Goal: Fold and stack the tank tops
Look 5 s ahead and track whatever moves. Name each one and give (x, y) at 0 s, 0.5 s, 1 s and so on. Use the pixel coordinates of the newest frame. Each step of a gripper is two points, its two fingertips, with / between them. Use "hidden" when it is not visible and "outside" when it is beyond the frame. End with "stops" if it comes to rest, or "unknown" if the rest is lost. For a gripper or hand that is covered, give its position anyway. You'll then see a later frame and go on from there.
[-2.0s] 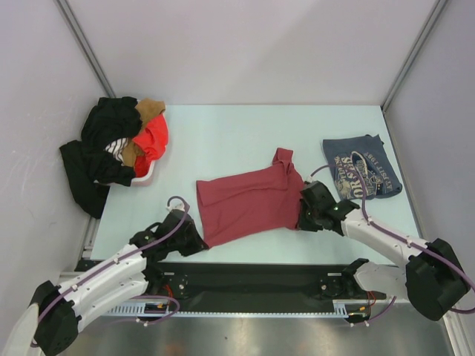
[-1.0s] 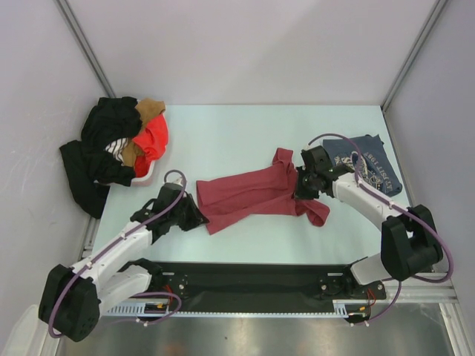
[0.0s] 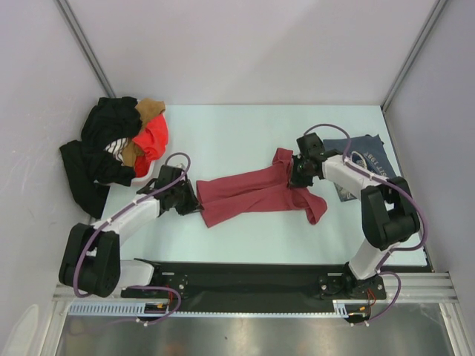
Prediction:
dark red tank top: (257, 191) (258, 191) (258, 191) (258, 191) (258, 191) (257, 191) (256, 192) (255, 193) (249, 195) (242, 196) (244, 196)
robot's left gripper: (202, 209)/(202, 209) (202, 205)/(202, 205) (183, 197)/(202, 189) (192, 224)/(211, 218) (203, 218)/(213, 214) (205, 216)/(205, 216) (204, 218)/(204, 218) (204, 220)/(204, 220) (204, 224)/(204, 224) (212, 237)/(212, 237) (223, 244)/(223, 244)
robot's right gripper: (289, 186)/(289, 186) (288, 188)/(289, 188) (285, 183)/(298, 186) (294, 199)/(307, 203) (298, 212)/(316, 219) (296, 198)/(315, 211) (310, 153)/(330, 164) (301, 189)/(319, 204) (286, 187)/(301, 204) (265, 145)/(280, 157) (268, 138)/(281, 148)

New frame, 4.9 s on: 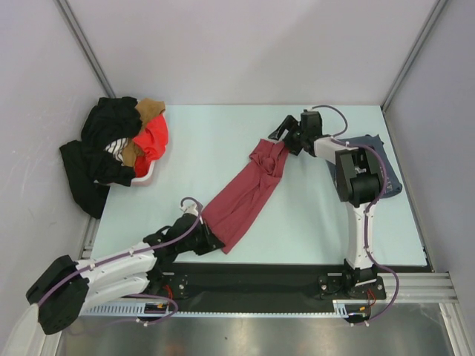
dark red tank top: (244, 196) (243, 197) (243, 197) (249, 190) (263, 183) stops
robot's left gripper: (223, 244)/(223, 244) (223, 244)/(223, 244) (224, 244)/(224, 244) (246, 240)/(246, 240) (275, 242)/(283, 238) (251, 240)/(269, 233) (209, 225)/(228, 218) (222, 224)/(239, 221) (236, 223)/(237, 222) (239, 231)/(245, 230) (225, 224)/(239, 220)
robot's right gripper: (270, 138)/(282, 148) (263, 143)/(281, 149) (270, 147)/(270, 147) (268, 134)/(268, 134) (264, 124)/(268, 128) (266, 118)/(280, 127) (278, 132)/(294, 139) (272, 123)/(286, 129) (277, 132)/(277, 132) (276, 120)/(283, 127) (282, 132)/(293, 139)

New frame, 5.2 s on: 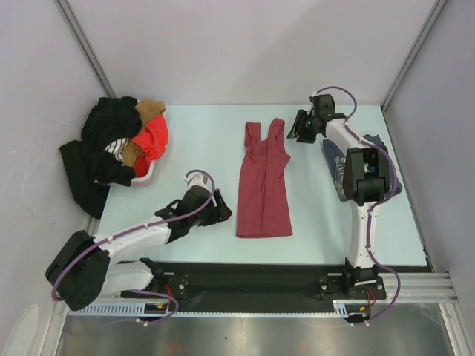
dark red tank top: (264, 182) (264, 182) (264, 183) (263, 183) (263, 183) (263, 183) (263, 183) (263, 183) (264, 184) (266, 192) (267, 196)
robot's left gripper: (215, 216)/(231, 212) (213, 216)/(228, 213) (212, 216)/(227, 214) (212, 217)/(227, 214) (215, 221)/(230, 219) (216, 223)/(232, 222) (221, 224)/(238, 223) (227, 230)/(241, 230) (239, 233)/(239, 233) (246, 246)/(246, 246) (239, 248)/(247, 247)
robot's right gripper: (288, 138)/(296, 141) (284, 158)/(290, 159) (284, 156)/(284, 156) (266, 150)/(266, 150) (265, 156)/(265, 156) (260, 158)/(274, 159) (278, 179)/(290, 180) (285, 217)/(296, 219) (287, 236)/(287, 236) (294, 250)/(294, 250) (298, 252)/(298, 252)

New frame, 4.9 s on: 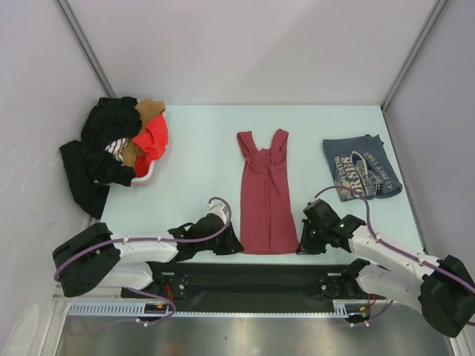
dark red tank top: (267, 196) (267, 196) (266, 191) (265, 184) (266, 176) (265, 171) (265, 171) (265, 171) (265, 171) (265, 171) (269, 192)
robot's left gripper: (240, 249)/(243, 249) (240, 251)/(244, 251) (241, 250)/(241, 250) (243, 216)/(243, 216) (245, 195)/(245, 195) (241, 178)/(241, 178) (237, 173)/(244, 171) (224, 179)/(243, 175) (235, 202)/(251, 199) (244, 205)/(244, 205) (244, 228)/(244, 228)
robot's right gripper: (298, 252)/(298, 252) (297, 252)/(297, 252) (295, 244)/(295, 244) (288, 215)/(288, 215) (288, 183)/(288, 183) (287, 167)/(287, 167) (284, 161)/(288, 163) (289, 175)/(301, 180) (284, 193)/(295, 197) (287, 202)/(287, 202) (291, 228)/(291, 228)

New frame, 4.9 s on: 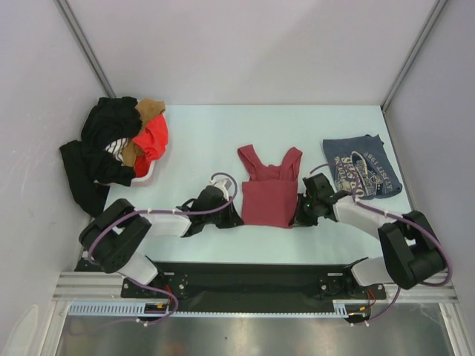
dark red tank top: (269, 190) (269, 205) stops
robot's left gripper: (243, 223)/(243, 223) (233, 240)/(252, 239) (220, 189)/(237, 184) (228, 177)/(242, 172) (244, 164)/(250, 162) (258, 161)/(259, 160) (260, 159)/(269, 156) (241, 149)/(259, 143) (226, 197)/(247, 196) (232, 238)/(250, 239) (244, 237)/(252, 236)
robot's right gripper: (290, 225)/(290, 225) (291, 234)/(306, 238) (292, 183)/(307, 189) (290, 165)/(304, 170) (285, 165)/(292, 168) (272, 164)/(276, 166) (272, 163)/(274, 164) (271, 151)/(286, 157) (291, 193)/(304, 197) (289, 237)/(300, 239) (292, 236)/(298, 238)

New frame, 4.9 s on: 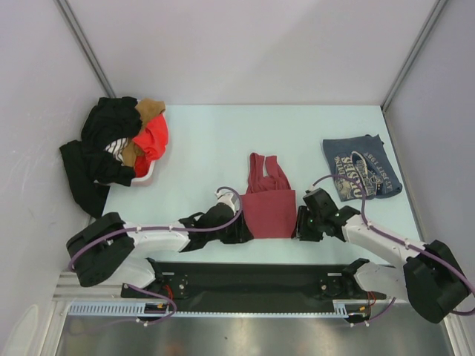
dark red tank top: (268, 202) (268, 205) (268, 207) (269, 197) (270, 192) (270, 185) (270, 178) stops
robot's left gripper: (243, 237)/(253, 236) (248, 238)/(248, 238) (246, 243)/(246, 243) (246, 218)/(246, 218) (244, 194)/(244, 194) (244, 181)/(244, 181) (239, 170)/(239, 170) (235, 163)/(245, 159) (227, 166)/(245, 160) (236, 179)/(253, 174) (244, 179)/(251, 176)
robot's right gripper: (292, 237)/(299, 238) (295, 236)/(295, 236) (296, 239)/(296, 239) (293, 211)/(293, 211) (295, 183)/(295, 183) (293, 166)/(293, 166) (290, 157)/(290, 157) (281, 148)/(288, 151) (285, 151)/(299, 157) (282, 165)/(297, 171) (278, 173)/(288, 175)

